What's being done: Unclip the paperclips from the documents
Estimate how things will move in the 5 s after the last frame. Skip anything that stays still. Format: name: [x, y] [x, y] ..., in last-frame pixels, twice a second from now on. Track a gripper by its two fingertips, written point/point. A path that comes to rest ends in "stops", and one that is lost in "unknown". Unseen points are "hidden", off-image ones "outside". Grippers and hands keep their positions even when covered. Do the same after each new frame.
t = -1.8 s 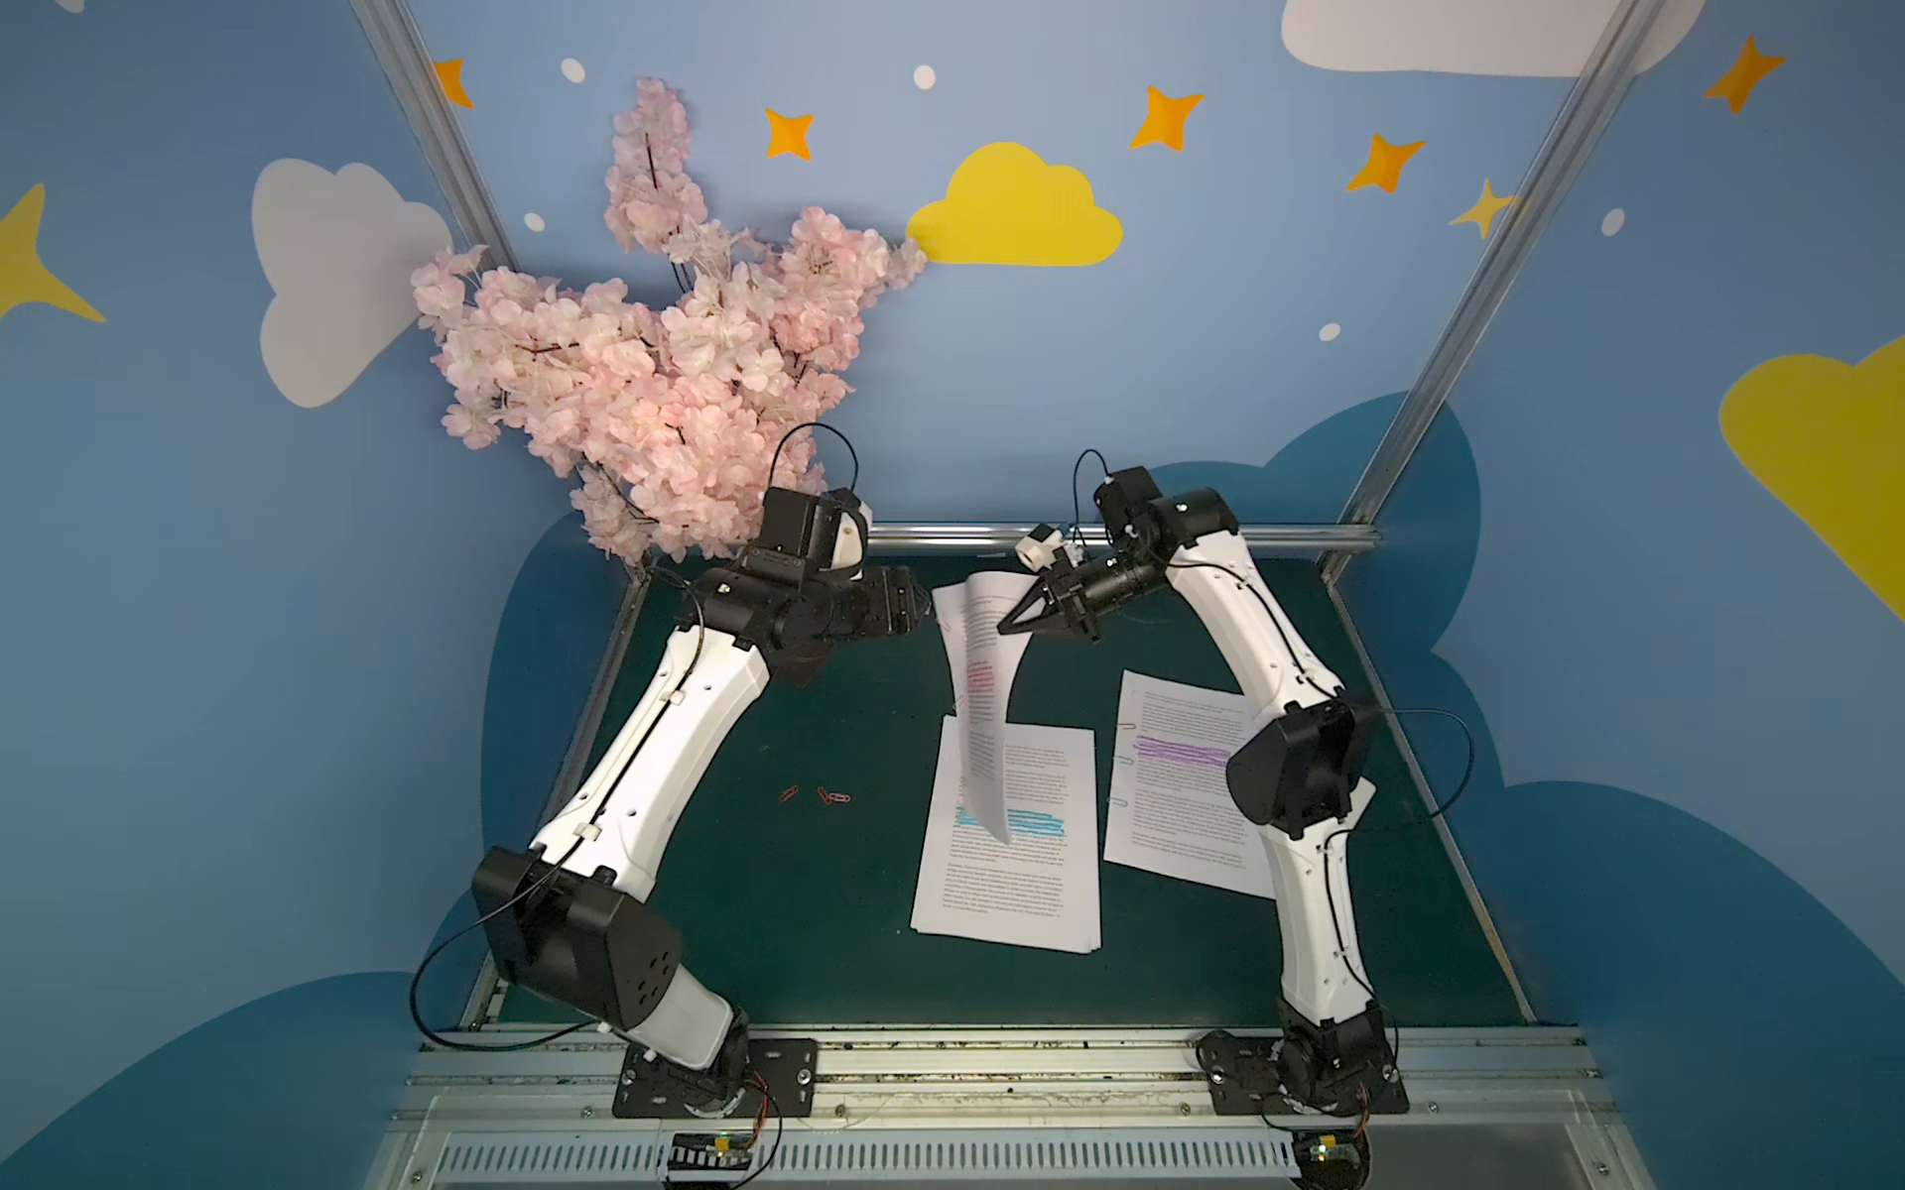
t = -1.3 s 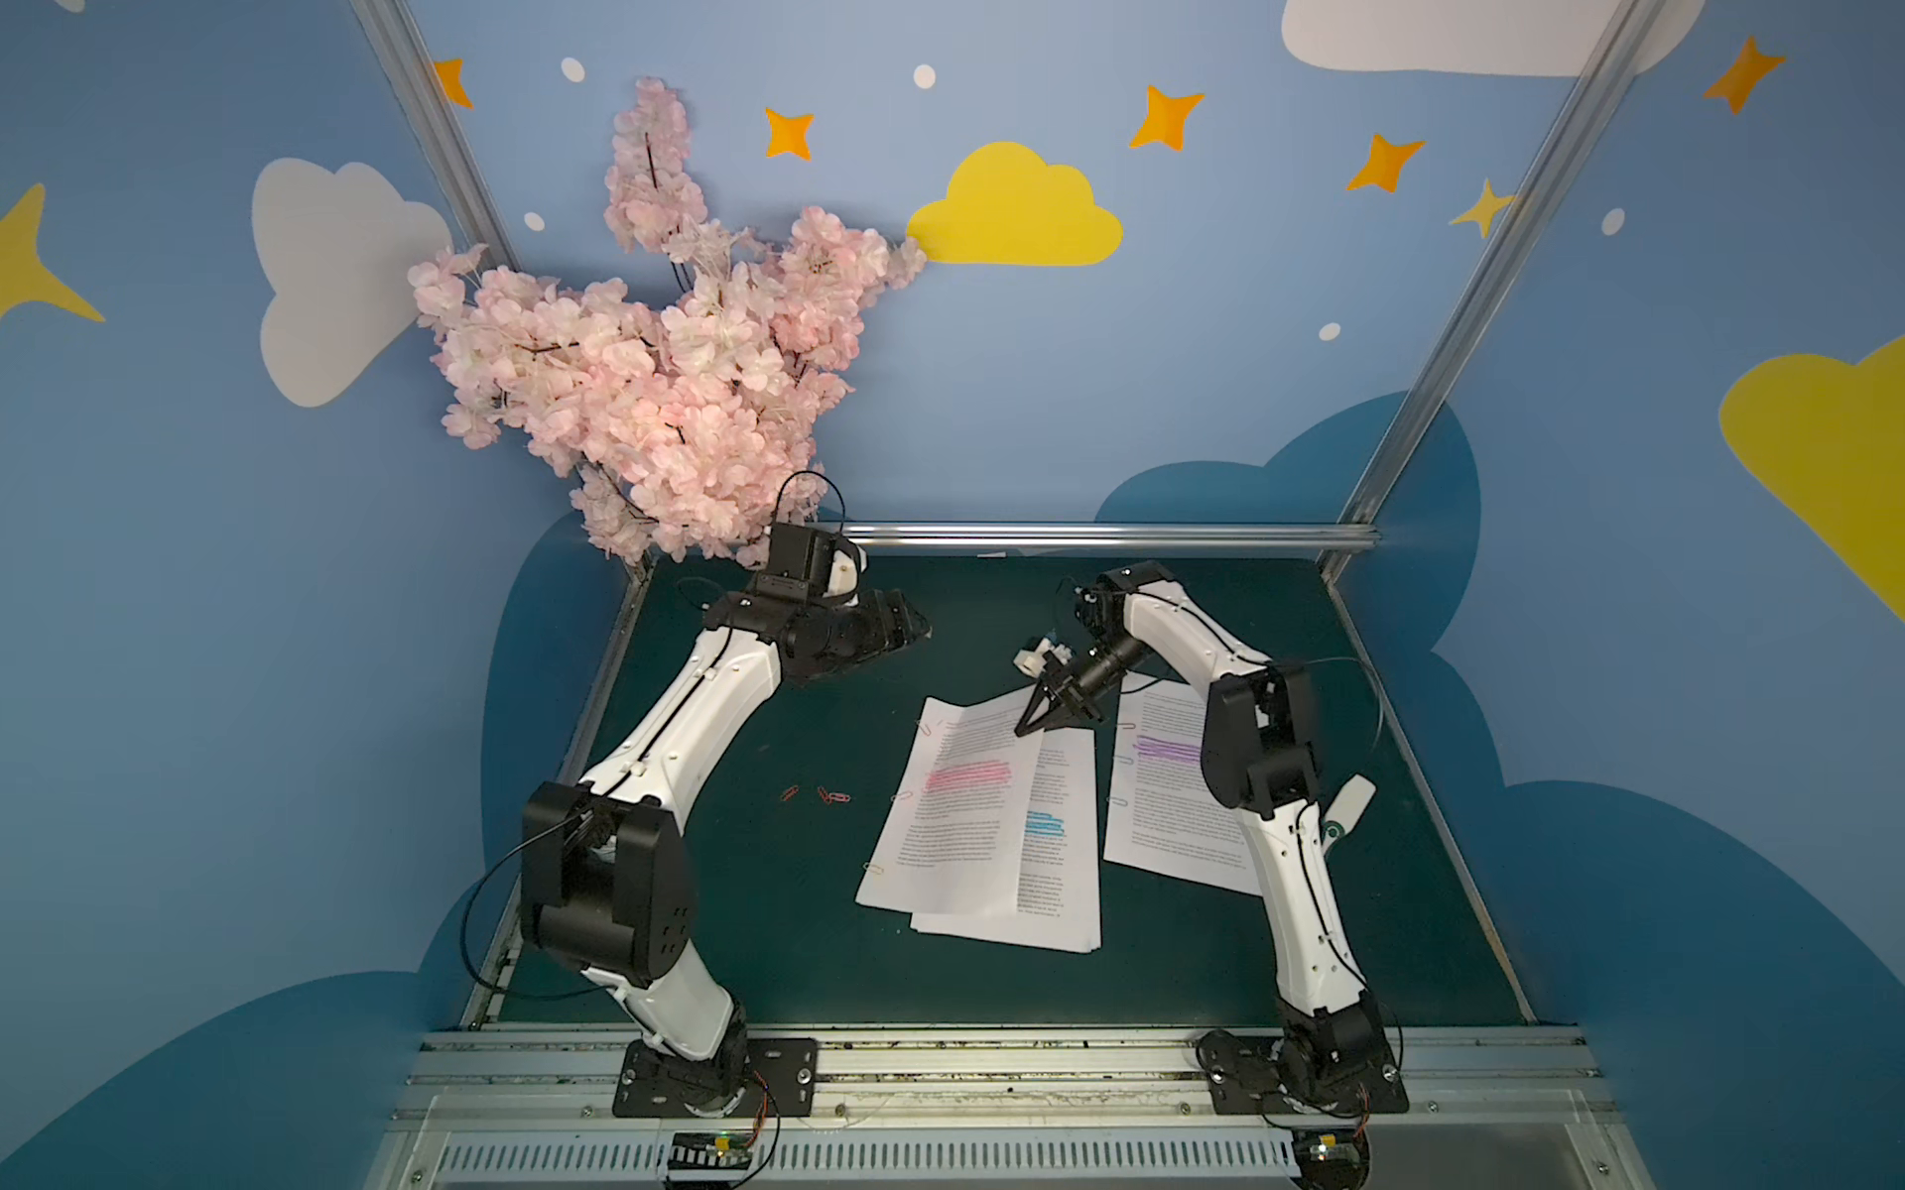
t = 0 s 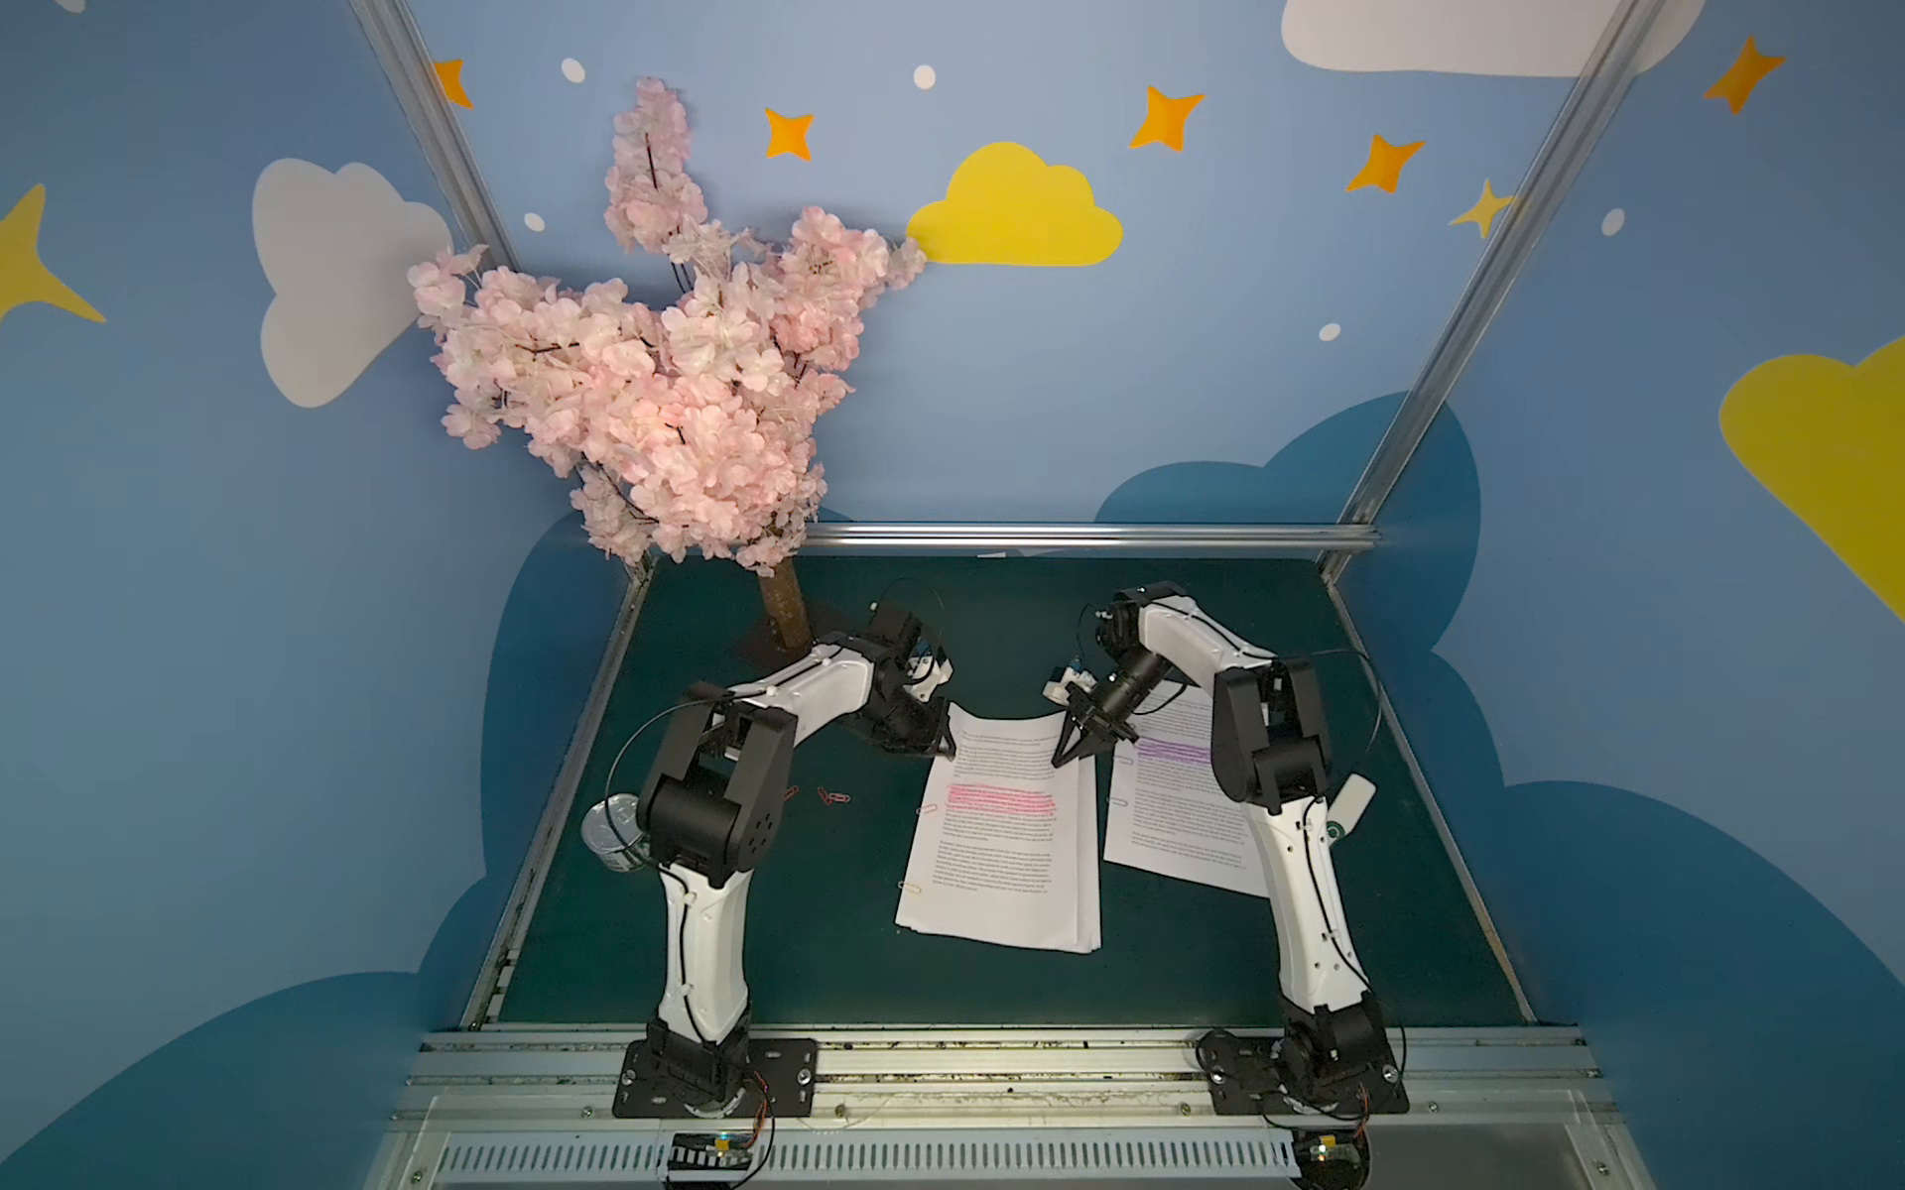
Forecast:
right gripper: [1054, 762]/[1057, 765] [1054, 754]/[1058, 758] [1054, 747]/[1059, 752] [1056, 736]/[1060, 742] [1048, 743]/[1051, 749] [1053, 736]/[1056, 742] [1049, 742]/[1052, 748] [1050, 751]/[1056, 759] [1057, 758]/[1075, 771] [1084, 735]/[1110, 751] [1143, 652]/[1159, 665]

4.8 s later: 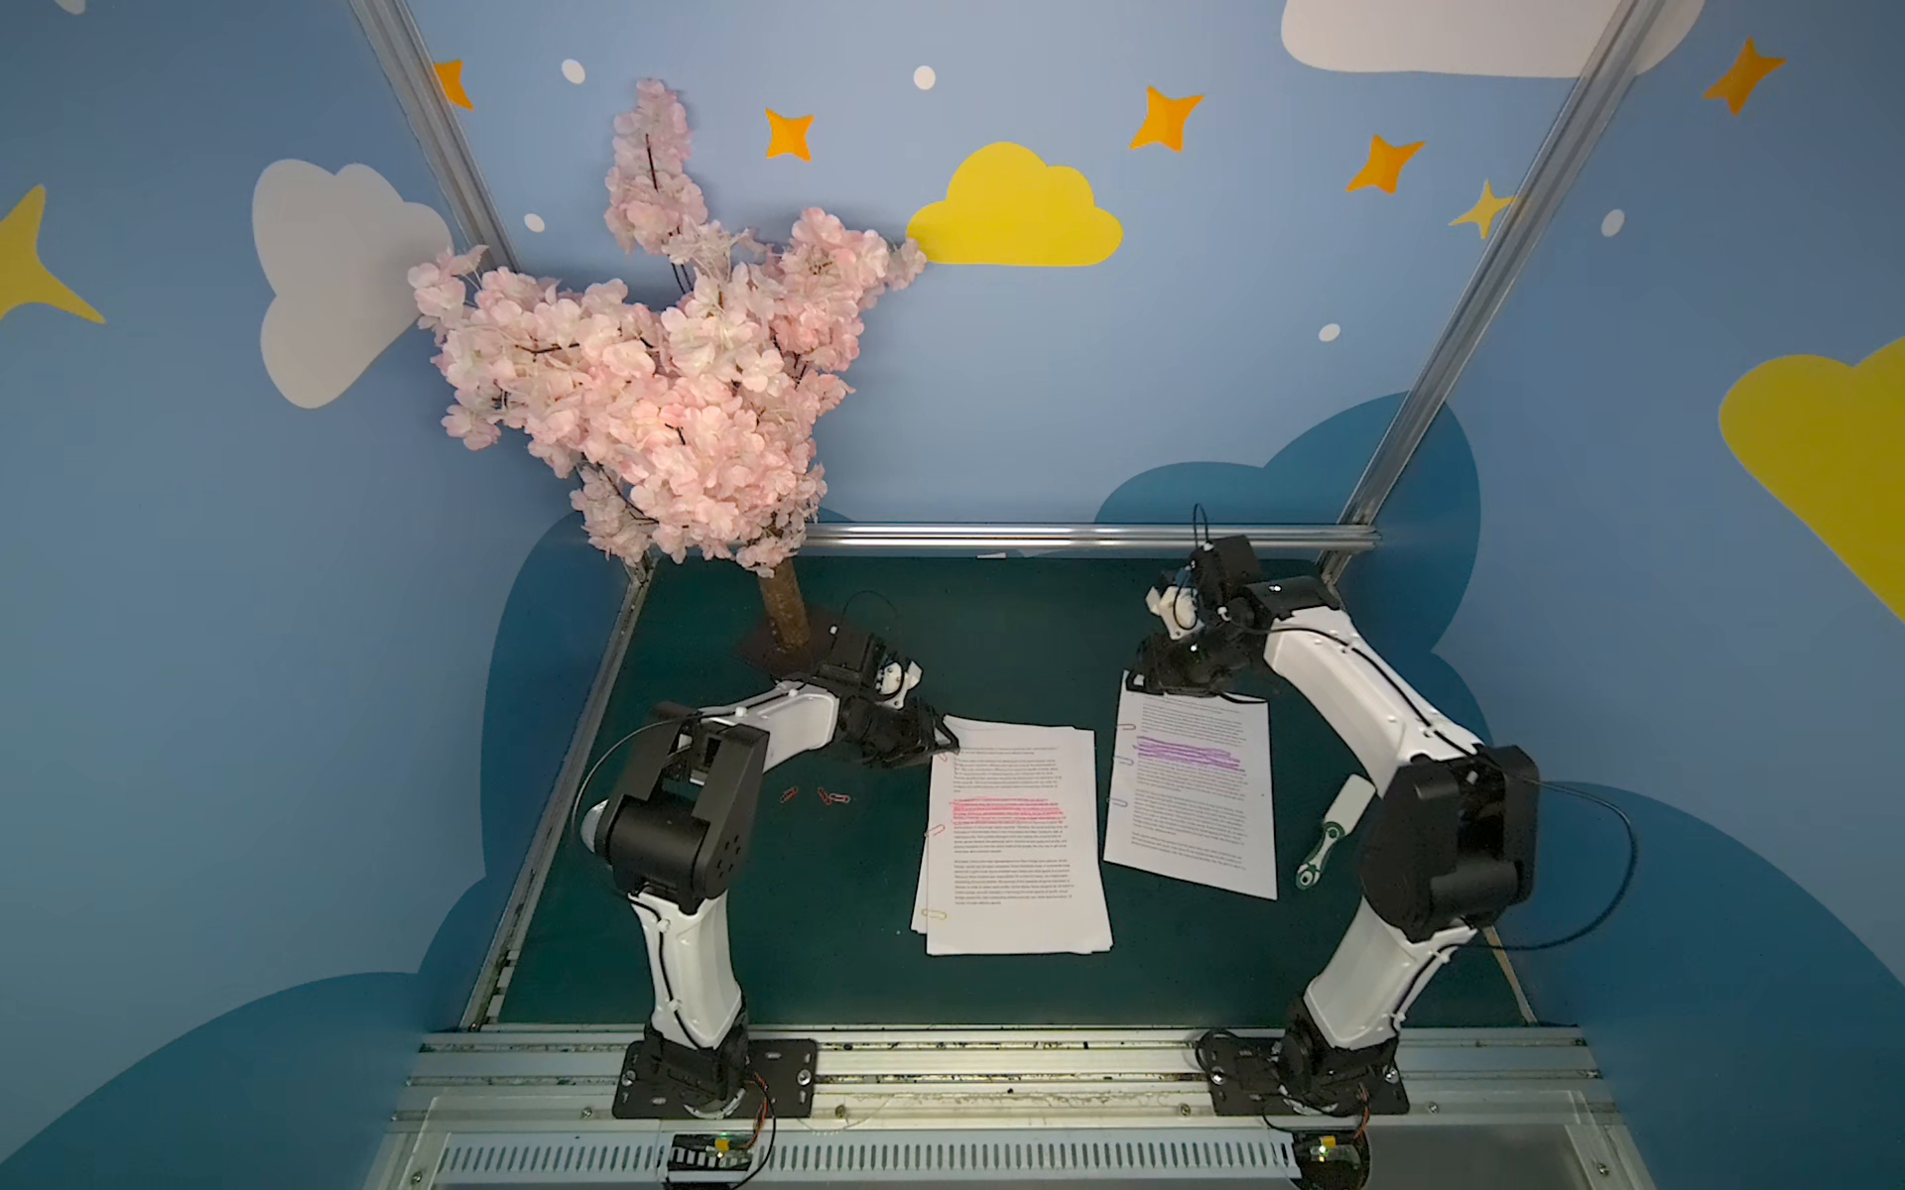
pink-highlighted document: [1015, 830] [1015, 830] [1015, 830] [1014, 828] [1007, 815] [993, 779] [990, 729] [1017, 694] [1043, 678] stops
pink paperclip: [947, 747] [947, 747] [947, 747] [947, 742] [949, 724] [952, 683] [959, 631] [986, 594] [1001, 577] [998, 570] [977, 574]
left gripper: [961, 744]/[952, 753] [961, 741]/[952, 753] [956, 752]/[949, 760] [951, 754]/[947, 760] [952, 737]/[950, 743] [960, 699]/[958, 705] [972, 650]/[969, 656] [1005, 617]/[1002, 623] [1024, 599]/[1021, 605] [1019, 588]/[1016, 594] [996, 592]/[994, 598]
right gripper: [1128, 681]/[1152, 693] [1149, 631]/[1164, 646] [1125, 668]/[1149, 685] [1092, 709]/[1124, 727] [1057, 735]/[1087, 754] [1043, 714]/[1060, 737] [1043, 690]/[1049, 716] [1055, 665]/[1056, 691] [1061, 636]/[1065, 666] [1062, 614]/[1070, 646] [1054, 613]/[1066, 638]

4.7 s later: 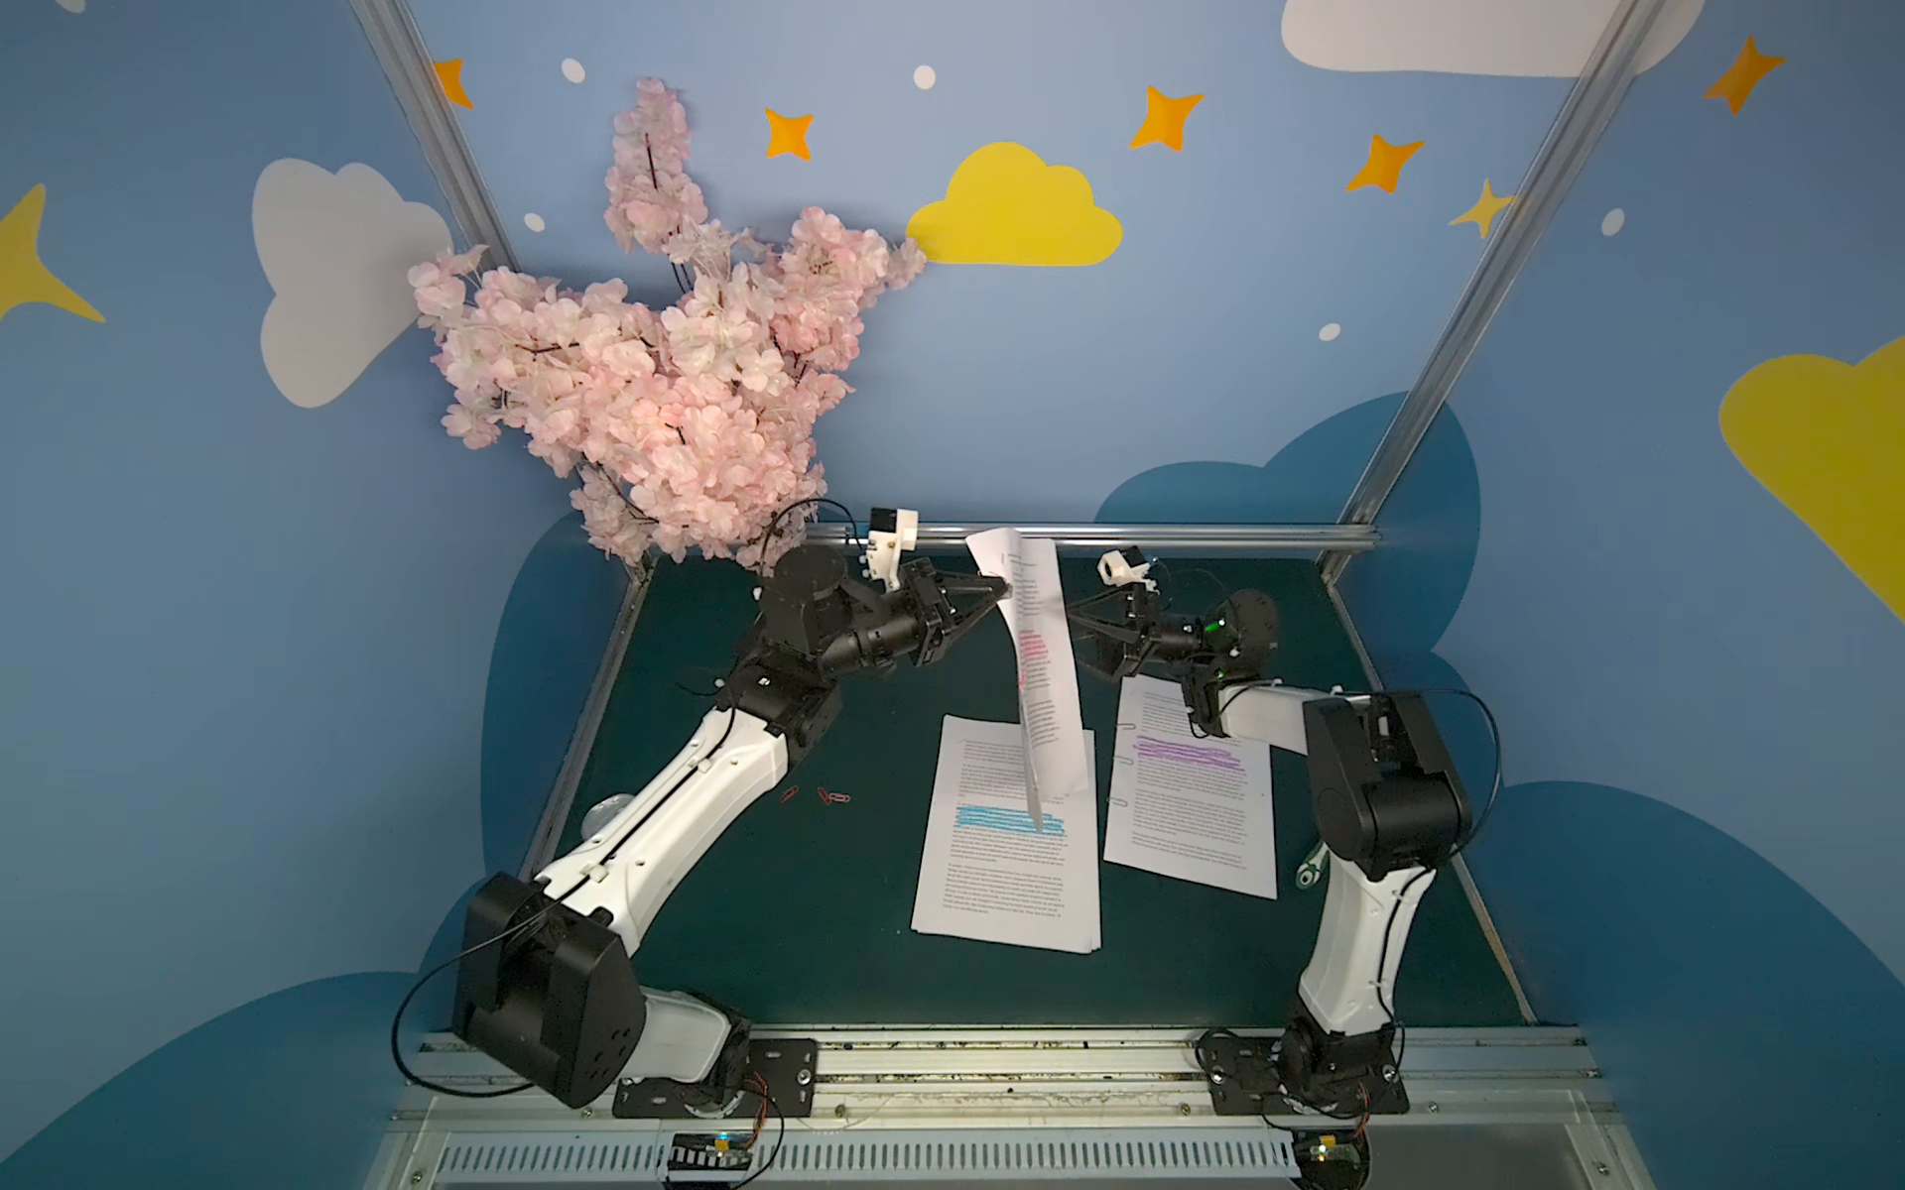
pink-highlighted document: [1042, 666] [1042, 674] [1033, 674] [1025, 671] [1048, 654] [1067, 609] [1069, 618] [1024, 612] [1021, 624] [1038, 652] [1045, 672]
pink paperclip: [985, 568] [973, 577] [967, 577] [995, 562] [1027, 532] [1037, 482] [1041, 487] [953, 504] [947, 525] [951, 564] [935, 607]
left gripper: [1006, 586]/[1003, 592] [992, 595]/[989, 601] [985, 596]/[982, 602] [1013, 584]/[1010, 590] [1047, 554]/[1044, 559] [1060, 502]/[1057, 508] [1063, 509]/[1060, 515] [975, 519]/[972, 525] [968, 543]/[965, 549] [963, 576]/[958, 582] [970, 614]/[964, 620]
right gripper: [1063, 607]/[1072, 643] [1050, 616]/[1063, 635] [1046, 621]/[1059, 631] [1055, 614]/[1063, 631] [1069, 592]/[1070, 622] [1091, 575]/[1085, 609] [1086, 580]/[1084, 614] [1078, 585]/[1081, 621] [1058, 592]/[1067, 605] [1053, 605]/[1057, 612] [1058, 619]/[1060, 625]

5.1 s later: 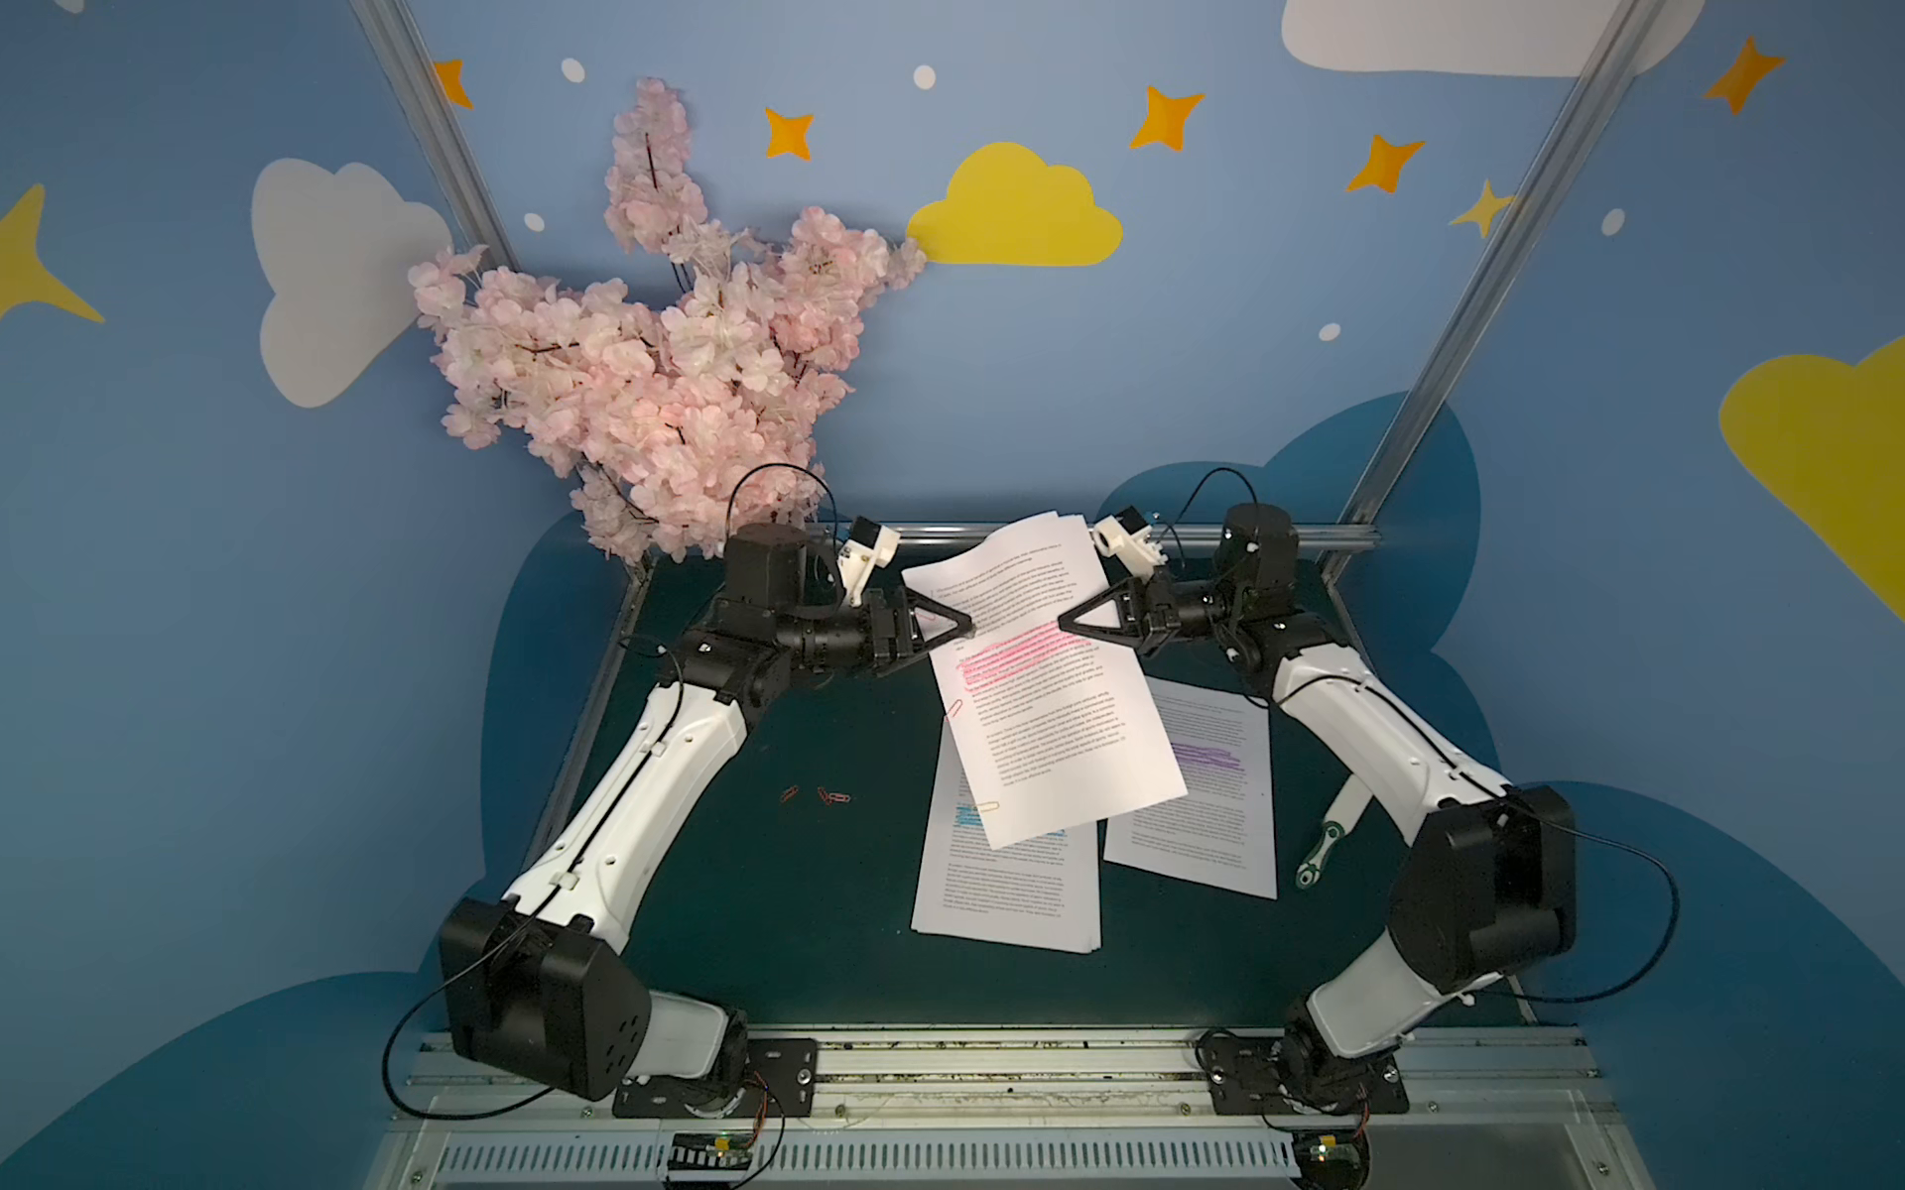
pink-highlighted document: [1045, 675] [1048, 669] [1050, 673] [1042, 681] [1033, 684] [1038, 698] [1044, 702] [1026, 642] [1035, 633] [1045, 657] [1053, 687]
pink paperclip: [929, 616] [938, 619] [932, 623] [917, 622] [922, 602] [928, 598] [937, 595] [939, 560] [947, 543] [951, 564] [951, 587]
left gripper: [973, 622]/[967, 628] [976, 660]/[970, 669] [980, 655]/[974, 664] [991, 628]/[985, 634] [1000, 625]/[996, 631] [997, 625]/[994, 631] [992, 628]/[989, 633] [999, 599]/[996, 605] [1006, 584]/[1003, 590] [1008, 604]/[1005, 610] [1007, 618]/[1002, 624]
right gripper: [1060, 622]/[1063, 628] [1057, 622]/[1060, 628] [1059, 624]/[1062, 630] [1060, 631]/[1063, 637] [1082, 628]/[1085, 634] [1086, 639]/[1089, 645] [1092, 642]/[1095, 648] [1105, 622]/[1108, 628] [1119, 604]/[1122, 610] [1119, 617]/[1122, 623] [1116, 631]/[1119, 637]

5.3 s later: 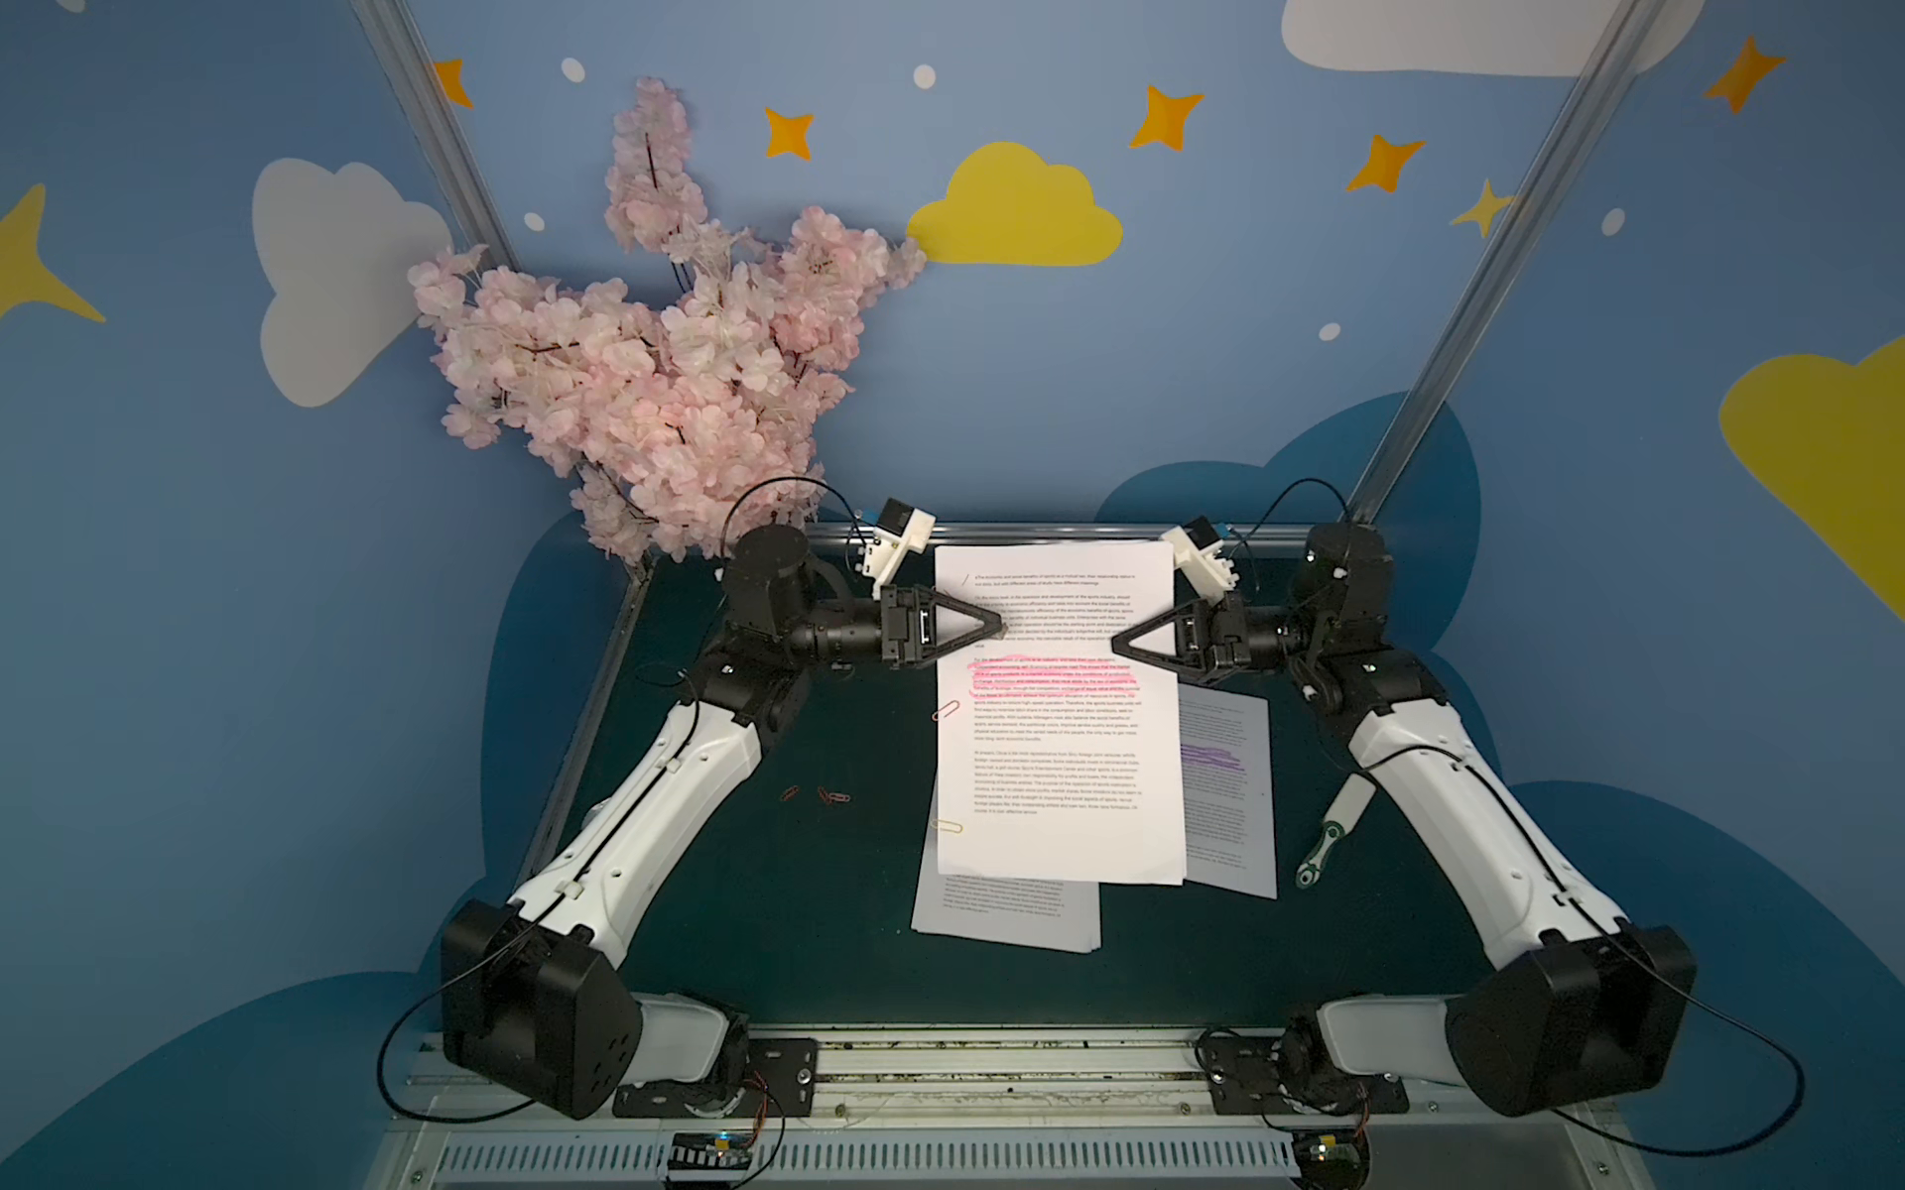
left gripper: [1003, 622]/[997, 628] [967, 607]/[961, 616] [956, 605]/[952, 614] [949, 604]/[947, 612] [949, 598]/[947, 604] [948, 590]/[946, 596] [946, 592]/[943, 598] [941, 594]/[938, 600] [935, 593]/[931, 601] [942, 587]/[936, 598] [967, 580]/[961, 592]

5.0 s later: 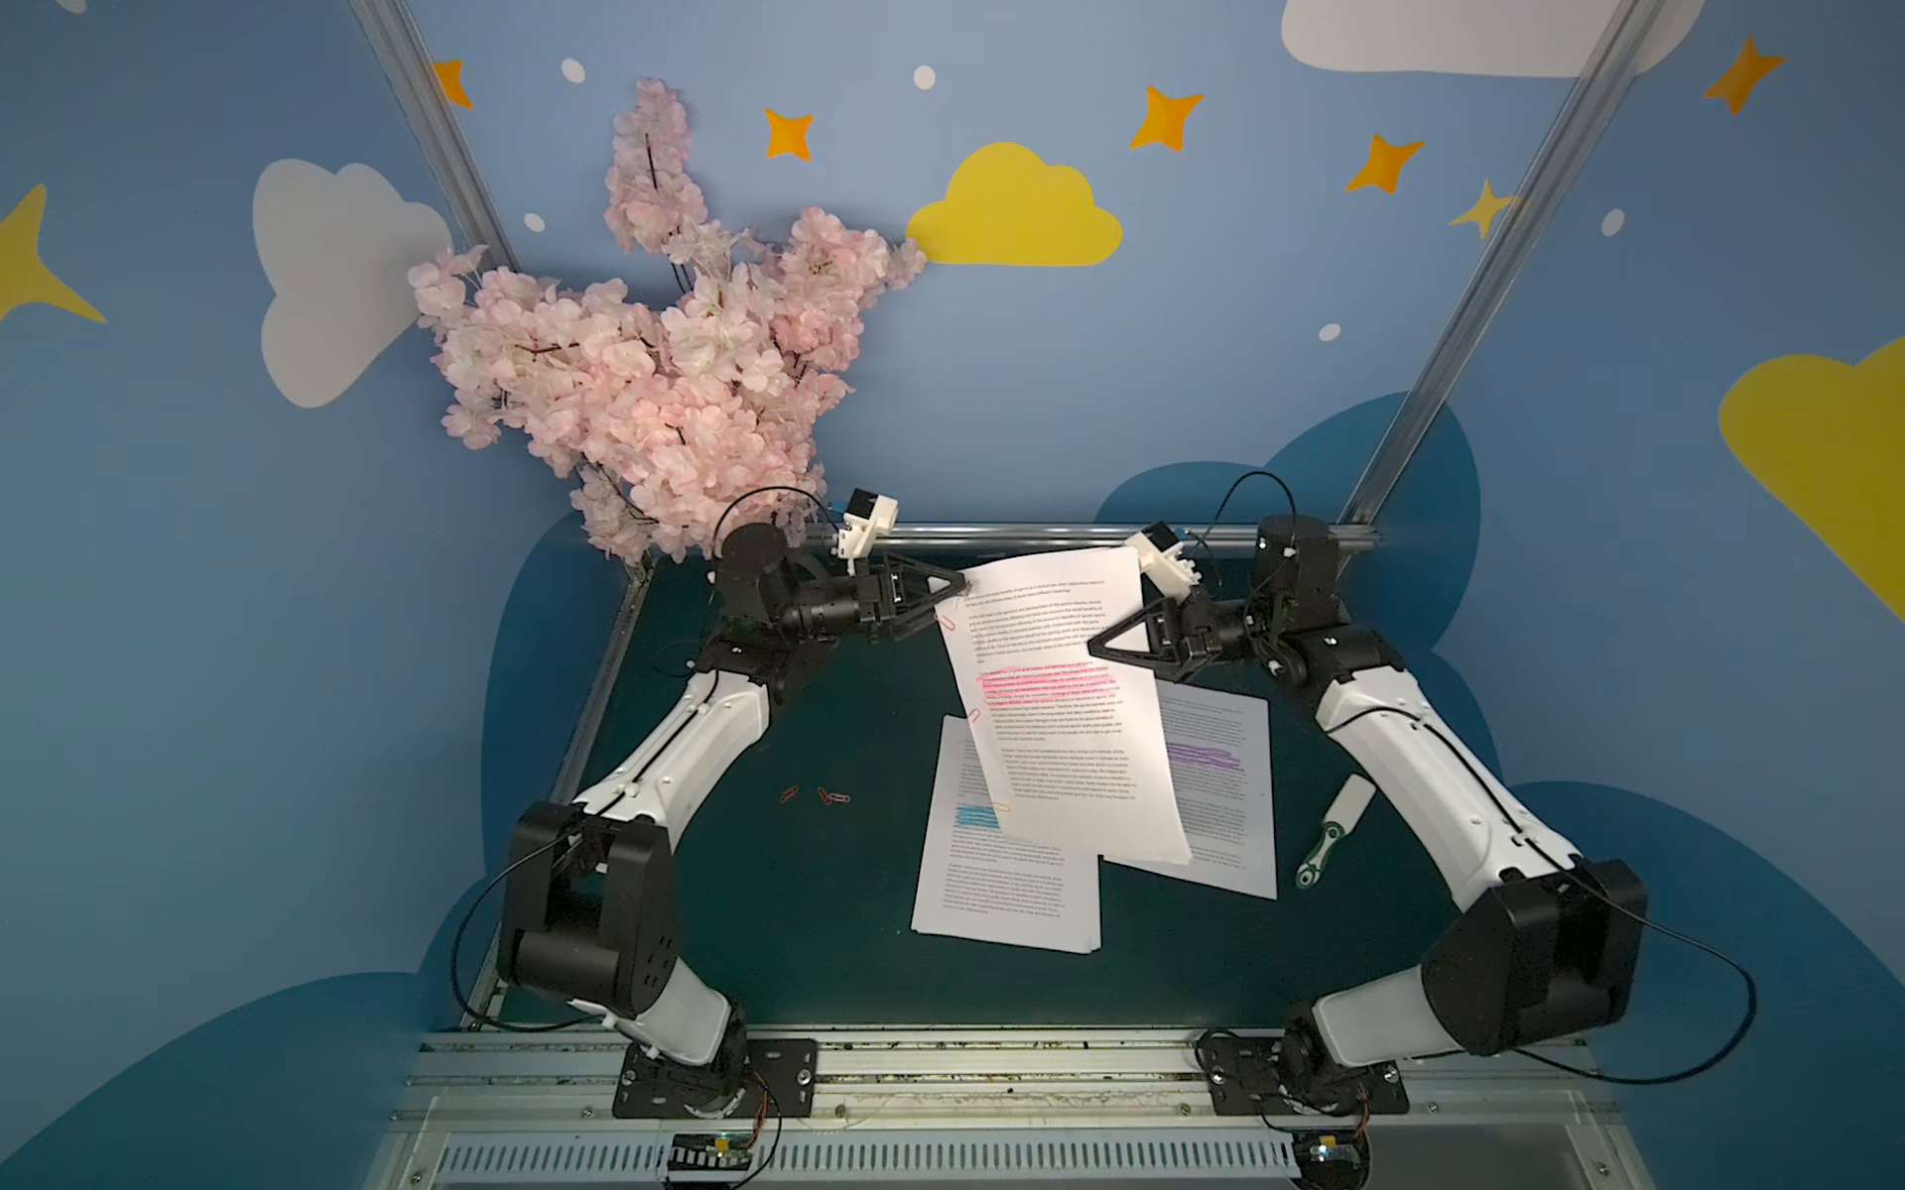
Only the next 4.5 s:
pink paperclip: [949, 622] [941, 601] [941, 601] [941, 600] [941, 599] [937, 607] [920, 653] [903, 698] [877, 751] [860, 778]
left gripper: [967, 580]/[961, 592] [966, 596]/[961, 603] [956, 600]/[953, 606] [951, 596]/[948, 602] [949, 592]/[946, 598] [943, 598]/[940, 604] [924, 645]/[921, 651] [905, 692]/[901, 698] [878, 745]/[872, 753] [865, 749]/[852, 760]

